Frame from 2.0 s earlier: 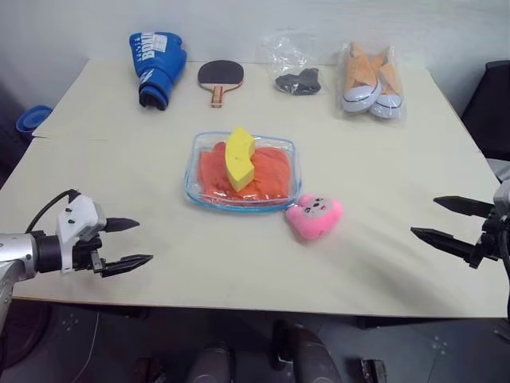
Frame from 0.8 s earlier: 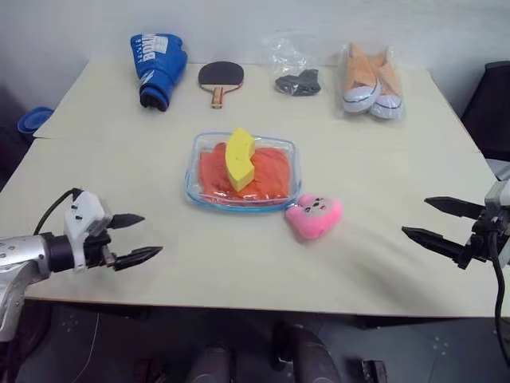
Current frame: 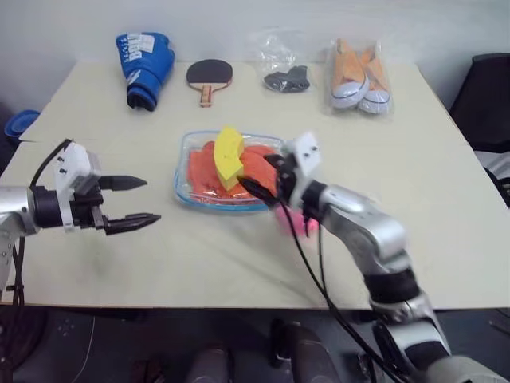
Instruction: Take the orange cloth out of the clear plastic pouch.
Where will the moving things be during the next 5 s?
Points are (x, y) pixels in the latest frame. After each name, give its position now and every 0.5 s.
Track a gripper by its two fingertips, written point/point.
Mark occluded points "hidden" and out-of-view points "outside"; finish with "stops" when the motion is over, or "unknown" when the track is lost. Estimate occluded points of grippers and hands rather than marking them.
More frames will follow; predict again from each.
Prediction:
yellow curved foam block: (229, 158) (218, 155) (283, 154) (348, 153) (431, 172) (433, 211) (433, 211) (436, 213) (439, 216) stops
clear plastic pouch with blue trim: (233, 171) (222, 169) (228, 169) (233, 169) (233, 169) (233, 169) (233, 169) (237, 168) (241, 168) (236, 176) (232, 180)
orange cloth: (233, 172) (223, 171) (229, 170) (235, 170) (234, 170) (234, 170) (234, 170) (238, 169) (242, 169) (236, 176) (232, 180)
pink plush keychain: (303, 214) (293, 212) (299, 212) (304, 212) (304, 211) (304, 211) (304, 211) (308, 212) (312, 213) stops
left gripper: (147, 183)/(161, 216) (157, 179)/(170, 212) (189, 180)/(199, 216) (220, 182)/(228, 220) (257, 184)/(260, 225) (263, 180)/(265, 220) (233, 181)/(235, 221) (217, 180)/(218, 207) (201, 179)/(201, 192) (196, 202)/(194, 209) (194, 209)/(191, 219)
right gripper: (263, 156)/(237, 178) (229, 147)/(204, 167) (293, 153)/(267, 167) (357, 159)/(330, 168) (437, 185)/(408, 188) (446, 209)/(417, 209) (401, 170)/(371, 205) (381, 183)/(356, 221) (360, 195)/(342, 236) (356, 202)/(340, 244) (355, 202)/(341, 245)

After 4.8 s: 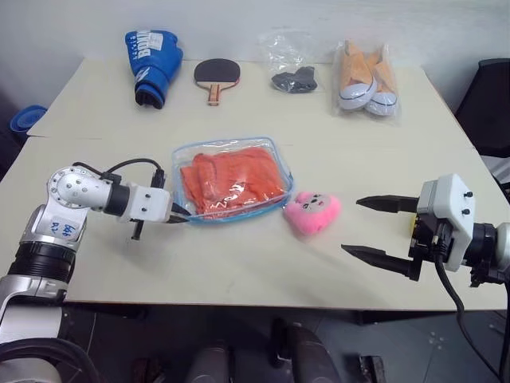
clear plastic pouch with blue trim: (232, 180) (232, 180) (233, 179) (235, 179) (243, 191) (245, 191) (245, 190) (241, 193) (237, 196) (233, 198) (233, 198)
orange cloth: (232, 180) (232, 180) (233, 180) (234, 180) (244, 191) (246, 191) (246, 191) (242, 193) (238, 196) stops
pink plush keychain: (313, 213) (313, 213) (313, 213) (313, 213) (328, 227) (328, 227) (326, 227) (303, 237) (281, 247) (263, 257) (268, 258)
left gripper: (193, 215)/(190, 219) (195, 201)/(193, 218) (197, 201)/(196, 215) (200, 209)/(199, 212) (198, 211)/(197, 215) (203, 204)/(203, 219) (210, 200)/(212, 224) (218, 197)/(219, 227) (225, 195)/(227, 230) (235, 194)/(236, 235) (260, 225)/(256, 262)
right gripper: (355, 202)/(341, 245) (354, 203)/(340, 246) (354, 203)/(339, 246) (354, 203)/(339, 246) (354, 203)/(339, 246) (360, 207)/(339, 236) (361, 216)/(333, 231) (331, 226)/(314, 239) (301, 236)/(295, 247) (276, 245)/(280, 255) (271, 243)/(276, 266)

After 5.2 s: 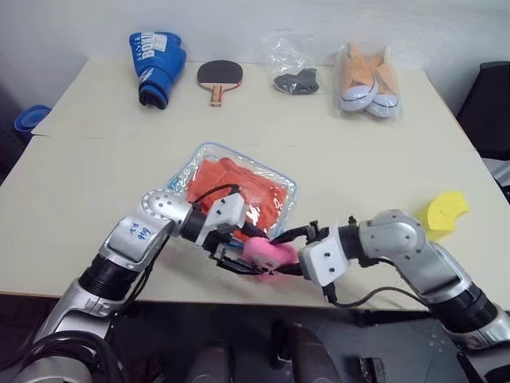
clear plastic pouch with blue trim: (233, 198) (231, 199) (231, 199) (230, 199) (256, 201) (284, 202) (288, 206) (290, 210) (290, 211) stops
orange cloth: (235, 198) (233, 199) (233, 199) (233, 199) (258, 202) (285, 205) (289, 208) (291, 212) stops
pink plush keychain: (269, 259) (262, 266) (257, 270) (257, 270) (224, 238) (184, 198) (167, 190) (181, 210) (186, 214) stops
left gripper: (269, 238)/(264, 273) (257, 248)/(256, 264) (241, 260)/(245, 274) (241, 260)/(245, 274) (211, 230)/(213, 239) (175, 193)/(174, 198) (158, 187)/(157, 190) (162, 200)/(172, 217) (183, 205)/(187, 233) (219, 200)/(211, 236) (242, 199)/(234, 231)
right gripper: (269, 242)/(275, 270) (292, 222)/(299, 248) (264, 222)/(273, 244) (270, 230)/(273, 233) (302, 233)/(304, 237) (334, 237)/(336, 240) (343, 239)/(344, 242) (345, 226)/(350, 248) (345, 211)/(342, 249) (336, 202)/(320, 242) (331, 200)/(308, 238)

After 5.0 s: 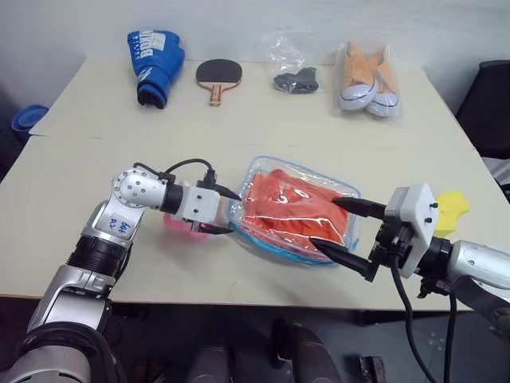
clear plastic pouch with blue trim: (294, 211) (296, 211) (309, 204) (313, 204) (314, 202) (312, 197) (307, 192) stops
orange cloth: (295, 213) (296, 212) (307, 205) (309, 204) (311, 202) (308, 199) (303, 194) stops
pink plush keychain: (190, 215) (192, 215) (213, 216) (219, 218) (223, 220) (224, 220) (224, 220) (230, 221) stops
left gripper: (242, 199)/(234, 231) (241, 218)/(239, 221) (260, 203)/(259, 207) (266, 206)/(266, 209) (271, 207)/(270, 210) (272, 206)/(271, 210) (272, 206)/(271, 209) (269, 207)/(268, 210) stops
right gripper: (331, 200)/(308, 238) (335, 206)/(312, 242) (328, 223)/(310, 251) (324, 224)/(311, 241) (313, 217)/(303, 230) (310, 212)/(301, 225) (312, 207)/(302, 222) (312, 204)/(302, 219) (309, 202)/(300, 216) (309, 205)/(301, 218) (306, 205)/(299, 217)

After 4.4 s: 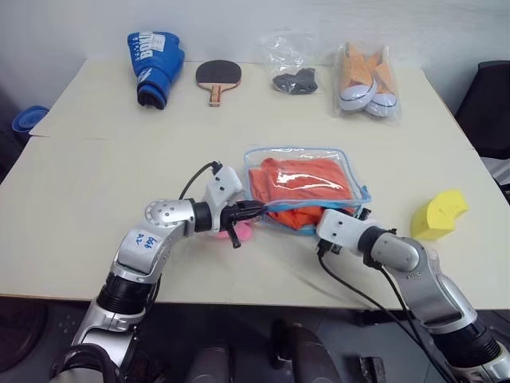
yellow curved foam block: (439, 215) (438, 214) (437, 214) (437, 213) (439, 214) (432, 212) (433, 212) (433, 212) (440, 211) (451, 208) (462, 206)
clear plastic pouch with blue trim: (304, 191) (304, 191) (304, 190) (302, 187) (301, 184) (295, 181) (291, 178) (304, 180) (298, 175) (282, 169) (267, 162)
orange cloth: (301, 194) (301, 192) (301, 191) (299, 187) (297, 184) (292, 181) (290, 179) (303, 199) (325, 211) (358, 213) (392, 214)
pink plush keychain: (231, 221) (231, 221) (231, 221) (231, 221) (235, 221) (233, 221) (236, 220) (237, 211) (231, 208) (225, 211) (219, 214)
left gripper: (269, 207)/(268, 210) (268, 206)/(267, 209) (267, 204)/(267, 208) (269, 201)/(268, 205) (270, 200)/(269, 203) (270, 199)/(269, 202) (270, 198)/(269, 201) (260, 186)/(259, 189) (247, 181)/(247, 188) (238, 184)/(240, 195) (229, 188)/(233, 203)
right gripper: (309, 205)/(301, 218) (306, 205)/(299, 217) (303, 205)/(297, 217) (300, 201)/(294, 213) (298, 192)/(293, 204) (289, 189)/(285, 198) (286, 192)/(284, 197) (307, 217)/(305, 221) (337, 228)/(333, 234) (374, 225)/(367, 234) (410, 223)/(401, 235)

